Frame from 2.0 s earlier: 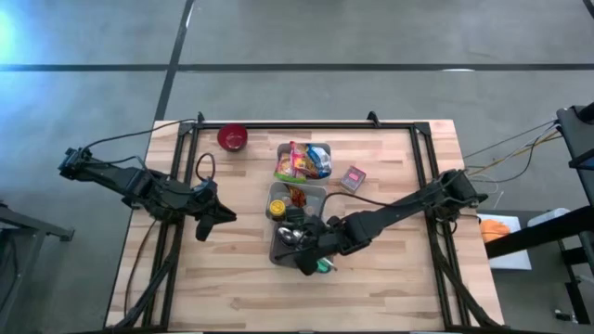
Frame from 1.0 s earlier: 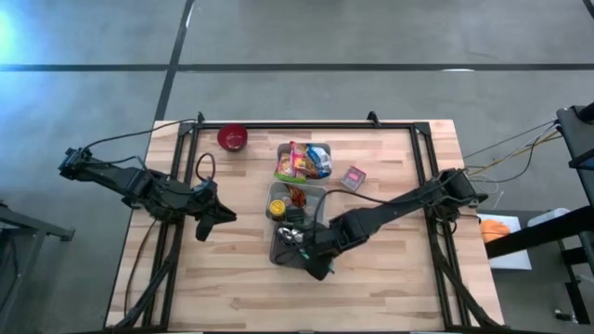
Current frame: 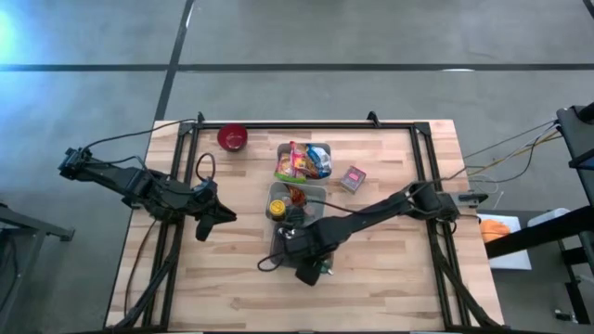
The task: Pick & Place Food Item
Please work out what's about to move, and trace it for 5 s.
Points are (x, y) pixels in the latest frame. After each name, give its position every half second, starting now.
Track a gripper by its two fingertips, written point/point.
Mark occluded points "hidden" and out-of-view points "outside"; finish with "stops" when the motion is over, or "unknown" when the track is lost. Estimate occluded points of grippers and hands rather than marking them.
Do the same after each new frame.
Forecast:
robot's left gripper: (236, 216)/(236, 219) (236, 216)/(236, 219) (236, 216)/(236, 219) (236, 216)/(236, 219) (236, 216)/(236, 219) (236, 216)/(236, 219) (236, 216)/(236, 219) (236, 216)/(236, 219) (236, 216)/(236, 219) (236, 216)/(236, 219) (244, 202)/(243, 207)
robot's right gripper: (314, 263)/(318, 256) (315, 257)/(315, 256) (301, 251)/(302, 251) (300, 251)/(301, 250) (303, 253)/(304, 252) (304, 256)/(306, 253) (300, 262)/(309, 250) (301, 246)/(313, 233) (337, 205)/(354, 199) (336, 204)/(352, 196) (335, 187)/(352, 182)

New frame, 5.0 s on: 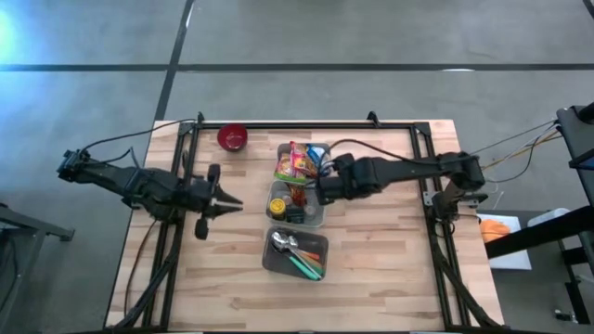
robot's left gripper: (244, 202)/(243, 207) (241, 215)/(240, 220) stops
robot's right gripper: (335, 187)/(352, 182) (343, 180)/(359, 180) (343, 170)/(359, 172) (338, 164)/(354, 169) (342, 169)/(356, 175) (344, 172)/(361, 181) (346, 174)/(362, 184) (344, 171)/(359, 181) (346, 165)/(362, 177) (347, 169)/(364, 182) (346, 174)/(362, 185)

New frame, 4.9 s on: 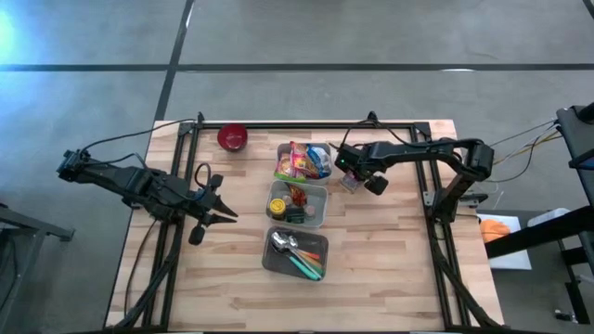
clear box with pink lid: (352, 180) (354, 183) (348, 185) (342, 187) (337, 189) (331, 193) (326, 197) (323, 198) (322, 198) (321, 198) (316, 197)
robot's left gripper: (238, 217)/(237, 222) (238, 217)/(237, 222) (238, 217)/(237, 222) (238, 217)/(237, 222) (238, 217)/(237, 222) (238, 217)/(237, 222) (238, 216)/(237, 221) (245, 205)/(244, 210) (252, 167)/(251, 169) (280, 177)/(280, 174) (291, 165)/(290, 164)
robot's right gripper: (346, 172)/(363, 185) (345, 180)/(359, 186) (340, 182)/(355, 185) (331, 181)/(342, 177) (332, 197)/(336, 184) (326, 204)/(327, 188) (326, 204)/(326, 190) stops

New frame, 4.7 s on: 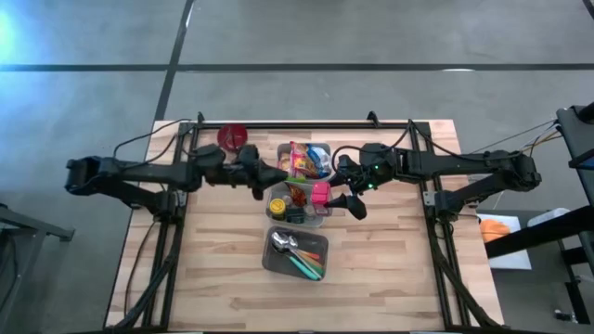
clear box with pink lid: (321, 198) (312, 196) (303, 195) (298, 194) (296, 194) (294, 195) (293, 195) (292, 195) (293, 194) (293, 191) (295, 182)
robot's left gripper: (288, 178)/(288, 175) (291, 161)/(291, 159) (288, 175)/(288, 172) (278, 183)/(285, 175) (286, 197)/(298, 188) (288, 200)/(302, 191) (288, 201)/(300, 192) (289, 201)/(298, 194) (289, 200)/(298, 196) (288, 196)/(295, 194) (288, 193)/(295, 192)
robot's right gripper: (324, 205)/(322, 190) (315, 206)/(313, 190) (304, 204)/(302, 188) (301, 201)/(301, 185) (297, 201)/(298, 186) (295, 200)/(296, 185) (294, 202)/(294, 187) (293, 205)/(293, 190) (293, 206)/(293, 186) (304, 197)/(305, 177) (331, 189)/(335, 169)

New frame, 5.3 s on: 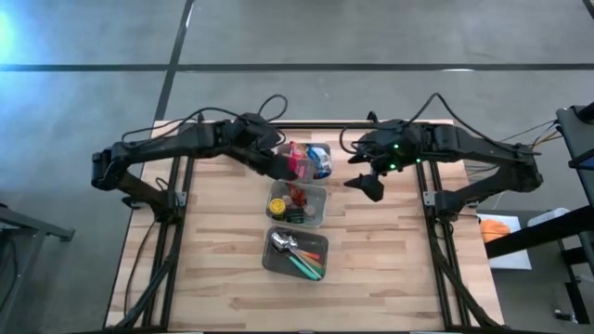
clear box with pink lid: (298, 169) (306, 168) (309, 171) (306, 174) (298, 177) (293, 181) (288, 186) (286, 189) (285, 192) (283, 187) (279, 188)
robot's left gripper: (289, 177)/(296, 179) (296, 178)/(303, 182) (301, 176)/(308, 183) (306, 177)/(310, 186) (280, 175)/(284, 185) (273, 169)/(277, 180) (269, 178)/(269, 189) (277, 179)/(276, 191) (275, 183)/(273, 194) (274, 182)/(274, 193) (269, 187)/(271, 197)
robot's right gripper: (343, 185)/(347, 165) (362, 184)/(366, 164) (373, 185)/(377, 166) (372, 185)/(377, 167) (372, 185)/(377, 167) (372, 185)/(377, 167) (371, 189)/(377, 170) (370, 193)/(377, 176) stops

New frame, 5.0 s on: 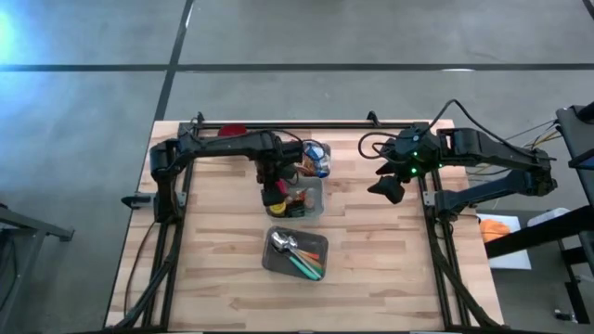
robot's left gripper: (269, 187)/(271, 197) (265, 191)/(268, 200) (266, 188)/(271, 202) (265, 186)/(269, 200) (265, 182)/(268, 188) (275, 173)/(275, 173) (266, 179)/(266, 180) (251, 204)/(251, 205) (241, 208)/(241, 209) (230, 207)/(230, 207) (234, 208)/(234, 208)
robot's right gripper: (368, 191)/(376, 175) (368, 191)/(376, 175) (368, 191)/(376, 175) (368, 191)/(376, 175) (363, 188)/(369, 171) (388, 168)/(390, 149) (400, 175)/(394, 156) (389, 185)/(384, 166) (395, 187)/(388, 169) (396, 198)/(383, 180) (392, 211)/(378, 193)

